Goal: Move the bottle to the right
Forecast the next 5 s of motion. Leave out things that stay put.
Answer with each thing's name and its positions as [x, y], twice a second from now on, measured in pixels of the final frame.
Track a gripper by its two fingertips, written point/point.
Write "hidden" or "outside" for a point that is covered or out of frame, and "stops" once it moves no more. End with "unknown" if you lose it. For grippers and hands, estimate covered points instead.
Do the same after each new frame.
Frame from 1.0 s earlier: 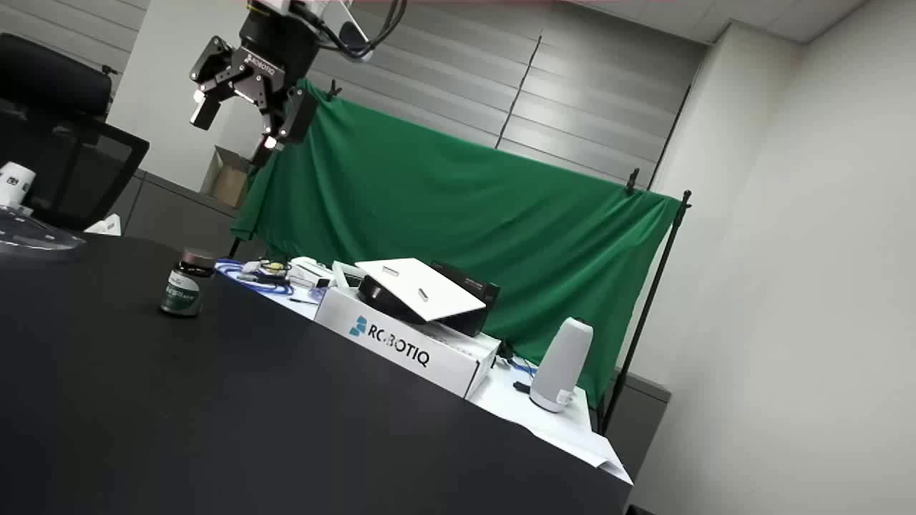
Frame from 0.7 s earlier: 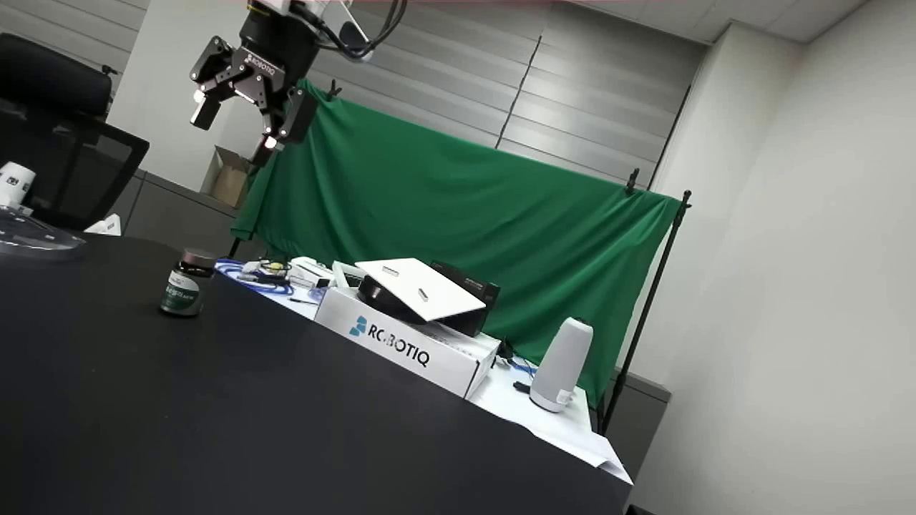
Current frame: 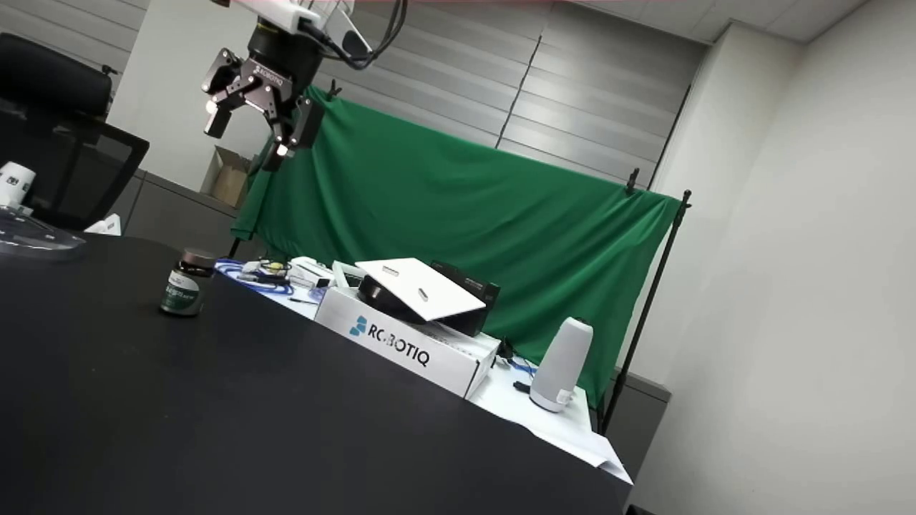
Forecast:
dark bottle with green label: [188, 283] [188, 283] [188, 283] [188, 283] [187, 283] [186, 284] [185, 284] [196, 273] [225, 248] [253, 242] [244, 281]
gripper: [268, 170]/[215, 138] [269, 208]/[217, 184] [261, 225]/[209, 209] [244, 233]/[192, 218] [237, 246]/[185, 231] [233, 256]/[181, 240] [227, 263]/[177, 248] [215, 260]/[182, 248] [252, 226]/[219, 214] [288, 209]/[252, 197] [280, 257]/[239, 241]

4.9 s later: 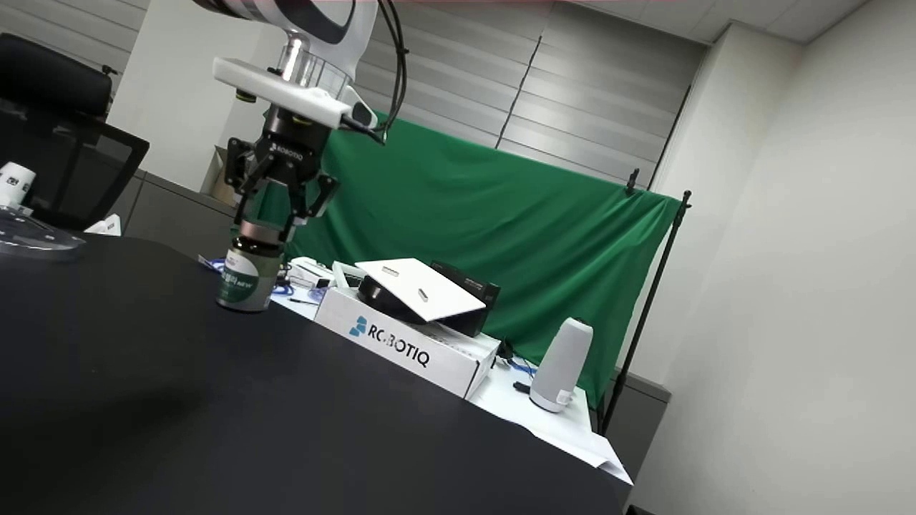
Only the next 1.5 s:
dark bottle with green label: [252, 266] [222, 323] [214, 363] [206, 383]
gripper: [285, 240]/[244, 225] [261, 297]/[218, 279] [255, 332]/[212, 313] [253, 354]/[203, 331]

